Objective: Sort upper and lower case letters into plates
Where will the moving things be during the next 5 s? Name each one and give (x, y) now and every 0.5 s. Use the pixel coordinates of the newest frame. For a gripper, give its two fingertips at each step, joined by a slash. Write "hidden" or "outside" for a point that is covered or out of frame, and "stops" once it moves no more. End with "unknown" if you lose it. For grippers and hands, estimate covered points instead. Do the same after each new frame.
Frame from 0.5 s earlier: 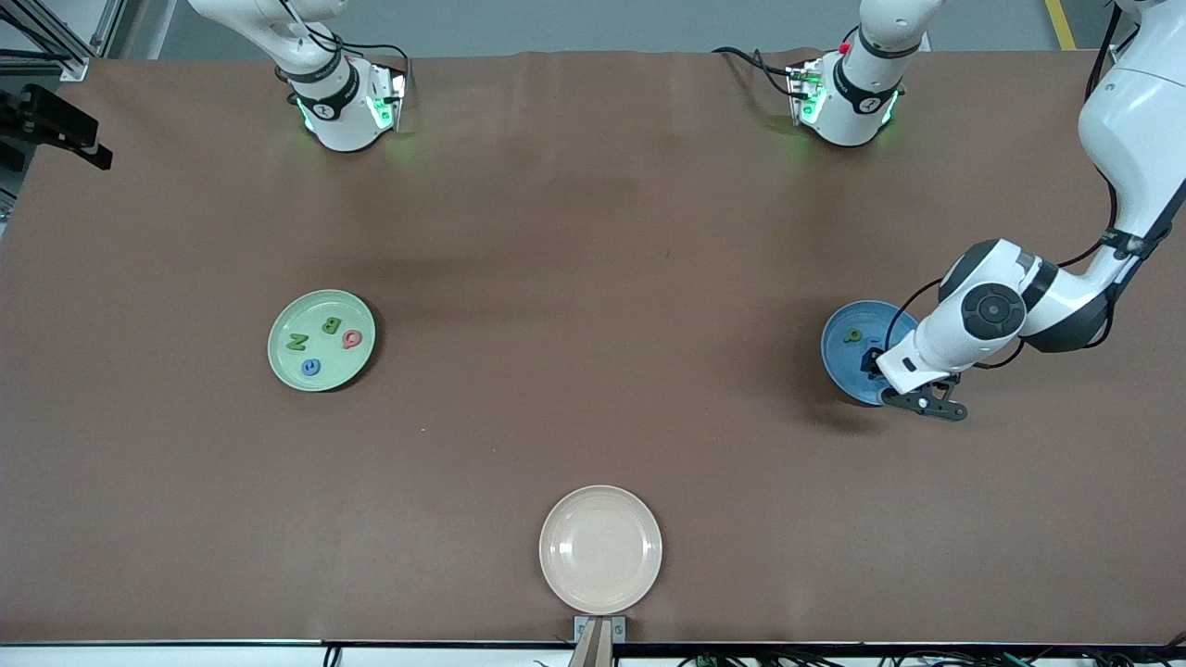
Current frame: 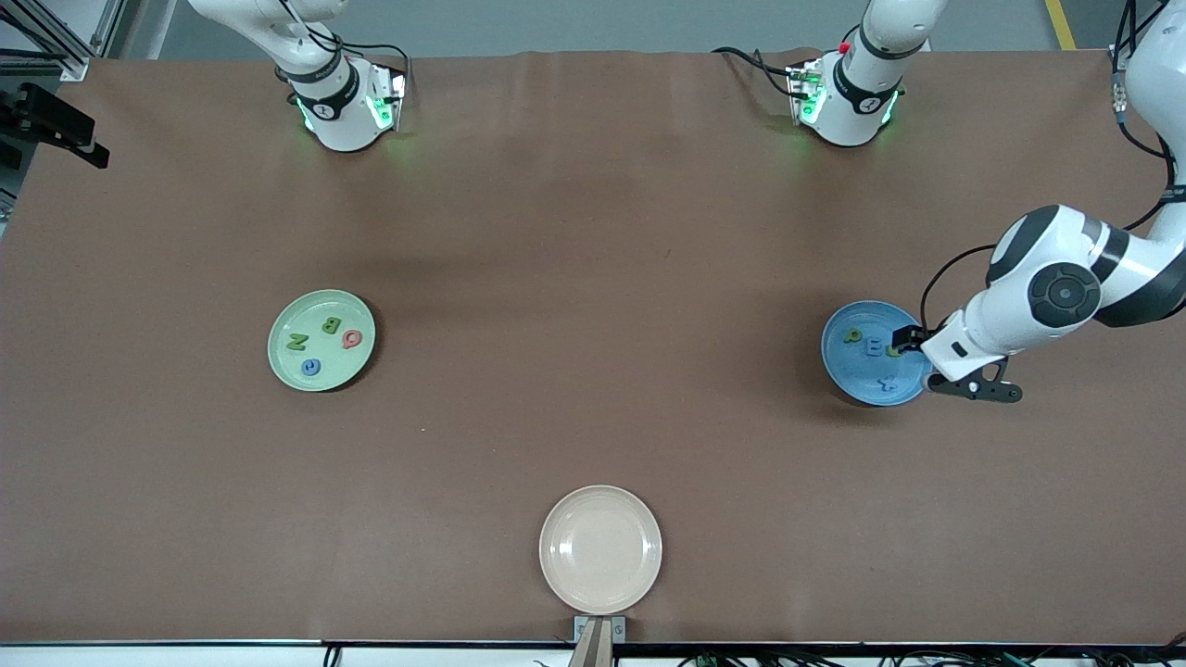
robot's left gripper: (903, 350)/(958, 357) (915, 345)/(971, 350) (923, 349)/(979, 353) (924, 351)/(979, 351) (950, 340)/(1009, 343) (977, 330)/(1036, 335) (1011, 315)/(1072, 318) (1042, 292)/(1105, 290) (1058, 265)/(1127, 264) (1075, 232)/(1151, 231) (1069, 219)/(1150, 220)

